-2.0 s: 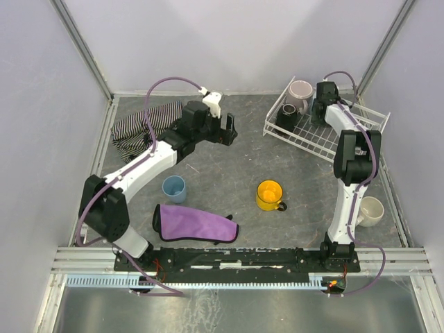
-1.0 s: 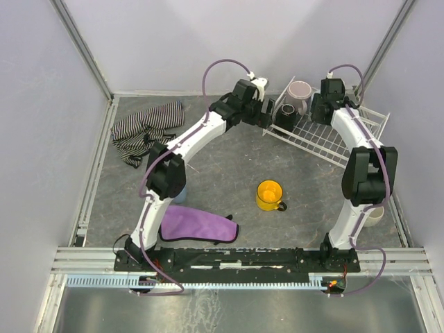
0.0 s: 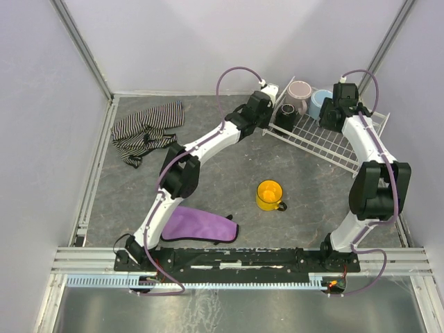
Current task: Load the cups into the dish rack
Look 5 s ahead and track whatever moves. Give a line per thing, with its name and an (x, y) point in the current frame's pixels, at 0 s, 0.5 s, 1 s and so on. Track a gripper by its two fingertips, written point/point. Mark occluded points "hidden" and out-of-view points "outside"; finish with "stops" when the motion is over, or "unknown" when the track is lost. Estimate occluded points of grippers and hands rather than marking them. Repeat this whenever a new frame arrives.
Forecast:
white wire dish rack: (325, 127) (318, 129) (308, 132) (300, 135) stops
black mug: (287, 118) (278, 120) (267, 123) (258, 126) stops
pink mug: (299, 96) (292, 99) (283, 102) (275, 104) stops
light blue mug: (321, 105) (315, 108) (306, 111) (298, 114) stops
yellow mug: (271, 196) (271, 196) (271, 196) (271, 196) (271, 196) (271, 196) (271, 196) (268, 196) (264, 195) (241, 140) (238, 117)
robot's left gripper: (267, 118)/(267, 118) (262, 120)/(262, 120) (246, 122)/(246, 122) (228, 120)/(239, 123) (235, 138)/(248, 144) (239, 173)/(251, 179) (248, 178)/(260, 184) (252, 186)/(262, 191) (259, 188)/(259, 188) (227, 123)/(227, 123) (230, 107)/(230, 107)
robot's right gripper: (322, 125)/(335, 129) (323, 124)/(336, 128) (324, 123)/(338, 127) (320, 126)/(333, 130) (317, 124)/(331, 129) (319, 122)/(334, 127) (319, 124)/(334, 130) (319, 125)/(334, 131) (314, 125)/(328, 131) (286, 116)/(292, 126) (256, 119)/(254, 134)

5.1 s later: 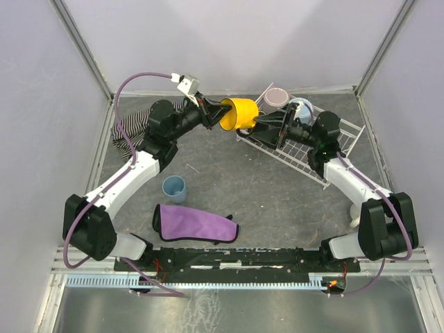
yellow mug: (239, 116) (239, 112) (236, 112) (249, 112) (286, 104) (308, 114) (321, 122) (325, 122) (324, 123) (321, 123) (320, 124)
robot's left gripper: (230, 105)/(231, 105) (232, 102)/(233, 102) (228, 104)/(229, 104) (224, 105)/(232, 107) (211, 108)/(221, 109) (208, 118)/(219, 118) (205, 119)/(217, 120) (203, 124)/(215, 124) (202, 127)/(215, 128) (202, 130)/(214, 131) (201, 132)/(213, 132)
robot's right gripper: (254, 120)/(251, 134) (239, 122)/(235, 133) (231, 124)/(230, 127) (237, 123)/(236, 126) (276, 115)/(277, 117) (305, 135)/(308, 136) (318, 138)/(320, 140) (323, 135)/(325, 136) (322, 137)/(325, 138) (316, 136)/(324, 137) (317, 130)/(330, 133)

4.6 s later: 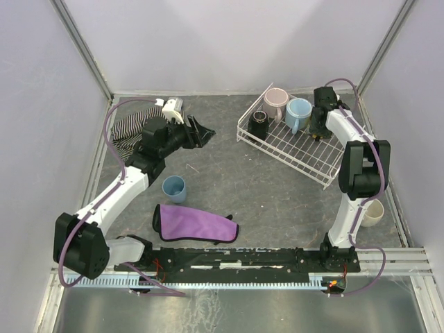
round cream mug: (367, 212) hidden (367, 212) (367, 212) (367, 212) (367, 212) (367, 211) (368, 203) (373, 183) (377, 163) (360, 128)
robot's left gripper: (201, 131)/(214, 131) (200, 134)/(212, 134) (210, 143)/(222, 142) (237, 150)/(248, 152) (245, 161)/(256, 163) (244, 161)/(255, 164) (244, 161)/(255, 163) (247, 161)/(258, 162) (260, 157)/(267, 156) (267, 157)/(268, 151) (286, 150)/(278, 139)
robot's right gripper: (315, 135)/(325, 137) (320, 126)/(334, 130) (344, 149)/(364, 163) (362, 188)/(372, 208) (365, 197)/(370, 215) (359, 189)/(364, 203) (359, 196)/(362, 204) (359, 200)/(359, 201) (358, 190)/(358, 191) (381, 146)/(382, 148) (360, 95)/(360, 96)

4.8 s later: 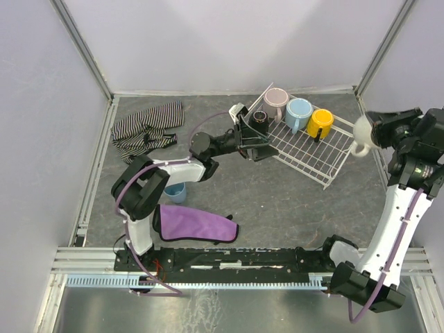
round cream mug: (368, 135) (347, 118) (327, 101) (316, 103) (309, 106) (306, 106) (305, 107) (297, 114) (288, 121) (286, 128) (295, 134)
robot's left gripper: (279, 150)/(273, 142) (293, 142)/(284, 131) (302, 132)/(296, 123) (311, 122)/(305, 114) (318, 131)/(314, 125) (318, 127)/(317, 127) (313, 129)/(313, 128) (307, 137)/(308, 137) (281, 142)/(283, 143) (277, 145)/(279, 146) (285, 148)/(287, 150)
robot's right gripper: (370, 114)/(370, 115) (334, 78)/(334, 79) (327, 75)/(326, 77) (319, 86)/(318, 87) (310, 89)/(310, 90) (311, 89)/(310, 90) (310, 90)/(309, 96) (306, 100)/(313, 117) (327, 102)/(348, 117) (329, 108)/(352, 121) (327, 110)/(351, 123)

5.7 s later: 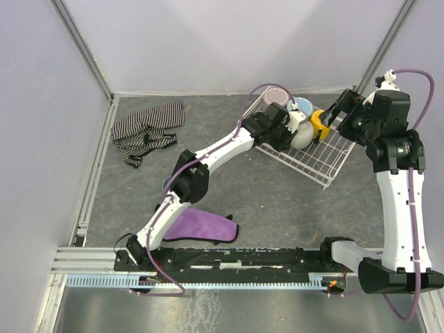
white wire dish rack: (300, 136) (300, 137) (296, 141) (289, 149) (287, 150) (287, 150) stops
pink mug: (275, 104) (275, 104) (272, 107) (268, 113) (267, 114) stops
light blue mug: (298, 114) (298, 115) (295, 117) (289, 124) (287, 126) (287, 126) stops
yellow mug: (320, 126) (319, 126) (316, 131) (309, 140) (309, 142) (308, 143) (306, 146) stops
round cream mug: (298, 135) (297, 136) (290, 139) (279, 145) (284, 151) (283, 151) (280, 154) stops
robot's left gripper: (287, 147)/(288, 149) (286, 146)/(288, 148) (278, 149)/(280, 151) (266, 157)/(267, 159) (271, 161)/(272, 163) (269, 159)/(272, 163) (265, 160)/(271, 169) (264, 161)/(271, 172) (262, 151)/(271, 163) (214, 143)/(230, 151) (180, 174)/(198, 176)
robot's right gripper: (322, 115)/(345, 127) (318, 122)/(341, 133) (332, 128)/(351, 140) (322, 127)/(339, 137) (318, 126)/(335, 136) (317, 125)/(334, 135) (316, 122)/(333, 133) (314, 120)/(331, 131) (312, 120)/(328, 131) (302, 106)/(318, 115) (296, 104)/(311, 114)

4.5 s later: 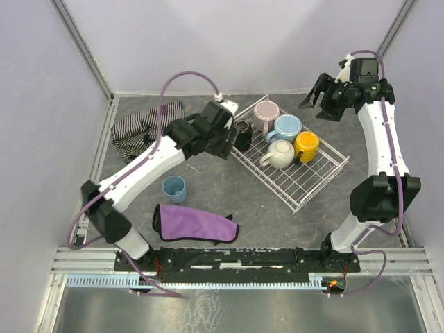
blue tumbler cup: (174, 189) (174, 189) (174, 189) (175, 189) (191, 161) (222, 106) (235, 97) (237, 101) (238, 100) (240, 101) (261, 102)
robot's left gripper: (210, 144)/(227, 151) (178, 175)/(196, 177) (176, 182)/(192, 183) (183, 188)/(192, 188) (202, 164)/(203, 164) (229, 97)/(229, 96) (234, 95)/(234, 95) (236, 100)/(236, 100) (236, 99)/(236, 99) (236, 99)/(236, 99) (228, 98)/(229, 98)
robot's right gripper: (301, 106)/(317, 115) (296, 104)/(311, 114) (296, 105)/(311, 115) (296, 105)/(312, 115) (292, 110)/(305, 121) (267, 100)/(269, 118) (253, 87)/(250, 109) (243, 86)/(241, 108) (240, 89)/(238, 108) (243, 91)/(241, 110) (263, 91)/(262, 110)

